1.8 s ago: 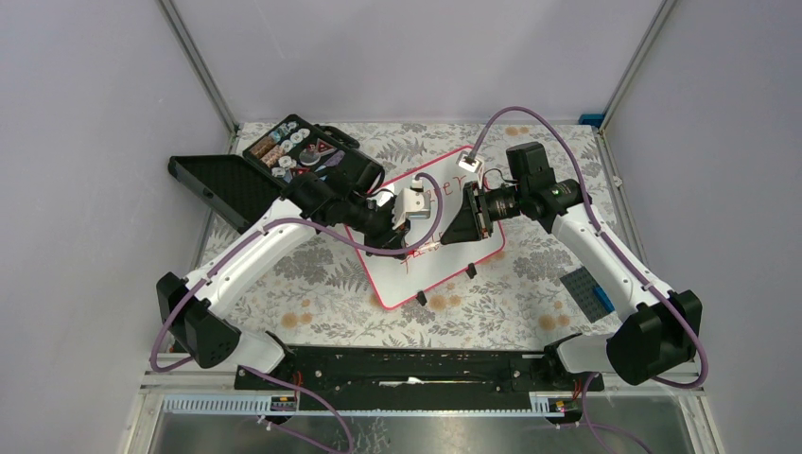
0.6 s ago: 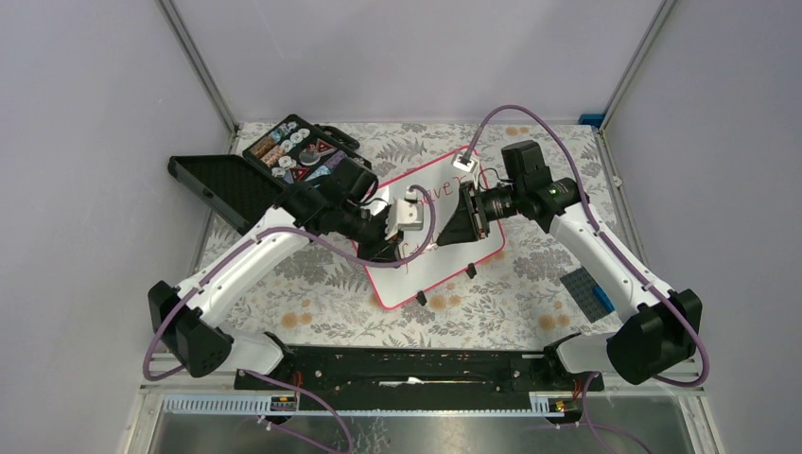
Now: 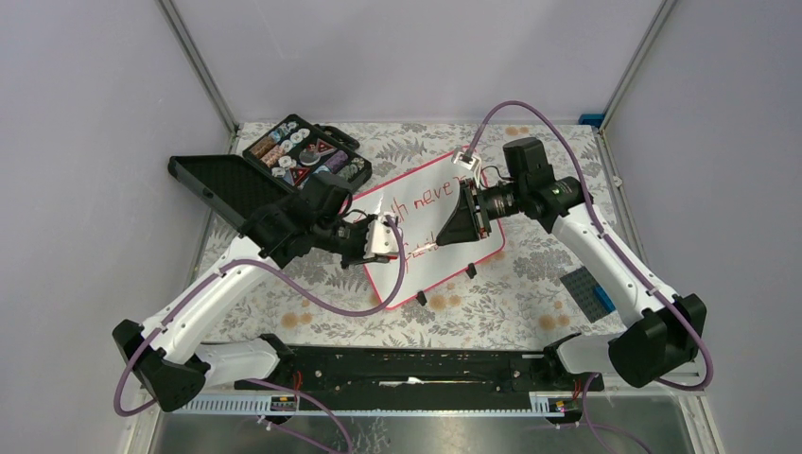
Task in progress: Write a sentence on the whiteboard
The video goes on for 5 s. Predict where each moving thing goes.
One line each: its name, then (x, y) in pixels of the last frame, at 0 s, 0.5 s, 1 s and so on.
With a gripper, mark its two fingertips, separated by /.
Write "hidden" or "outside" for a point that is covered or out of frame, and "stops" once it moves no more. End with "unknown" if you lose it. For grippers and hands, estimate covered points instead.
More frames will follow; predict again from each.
red-capped white marker: (430, 247) (425, 250) (422, 250) (422, 250) (421, 250) (421, 250) (422, 251) (423, 249) (425, 244) (428, 239) (429, 216)
robot's left gripper: (390, 257)/(389, 259) (393, 253)/(393, 255) (397, 257)/(396, 258) (397, 258)/(397, 260) (397, 258)/(397, 260) (397, 258)/(397, 260) (397, 258)/(397, 260) (400, 256)/(400, 258) (408, 250)/(408, 252) (413, 246)/(414, 247) (429, 186)/(435, 204)
robot's right gripper: (436, 241)/(436, 240) (433, 245)/(434, 243) (432, 242)/(432, 240) (431, 241)/(432, 240) (430, 242)/(431, 240) (431, 243)/(432, 242) (431, 244)/(432, 242) (430, 245)/(431, 243) (429, 241)/(430, 239) (428, 238)/(428, 237) (428, 217)/(429, 216)

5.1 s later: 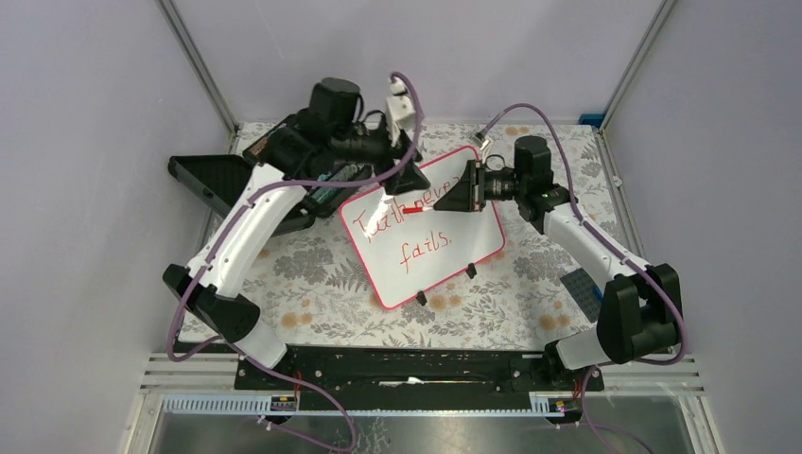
red-capped white marker: (430, 208) (431, 208) (432, 207) (432, 209) (434, 209) (436, 209) (439, 209) (437, 216) (433, 223) (430, 227) (427, 231)
robot's left gripper: (421, 159)/(429, 183) (394, 183)/(400, 207) (403, 194)/(407, 214) (415, 213)/(416, 219) (416, 222)/(416, 224) (417, 222)/(417, 225) (422, 220)/(422, 222) (413, 232)/(414, 234) (415, 245)/(416, 246) (415, 265)/(416, 266) (416, 268)/(416, 269)
robot's right gripper: (434, 206)/(434, 206) (441, 194)/(441, 194) (435, 202)/(435, 202) (430, 209)/(430, 209) (428, 214)/(428, 214) (427, 213)/(427, 213) (440, 199)/(440, 198) (474, 191)/(486, 172) (445, 250)/(446, 214) (435, 261)/(431, 231) (434, 264)/(430, 249)

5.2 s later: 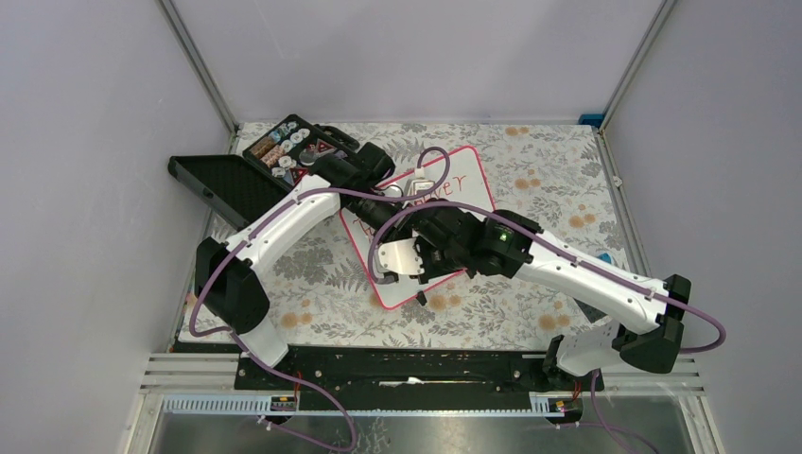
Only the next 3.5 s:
red-capped white marker: (426, 232) (449, 218) (482, 207) (543, 201) (556, 211) stops
robot's left gripper: (416, 268)/(416, 268) (403, 230)/(411, 241) (345, 154)/(365, 162) (320, 152)/(349, 156) (312, 162)/(343, 166) (308, 165)/(339, 168) (281, 153)/(312, 151) (208, 118)/(243, 112)
robot's right gripper: (432, 256)/(431, 251) (440, 253)/(440, 251) (491, 197)/(492, 196) (552, 196)/(553, 196) (555, 215)/(556, 215) (551, 217)/(564, 216) (547, 180)/(575, 180) (589, 97)/(621, 94)

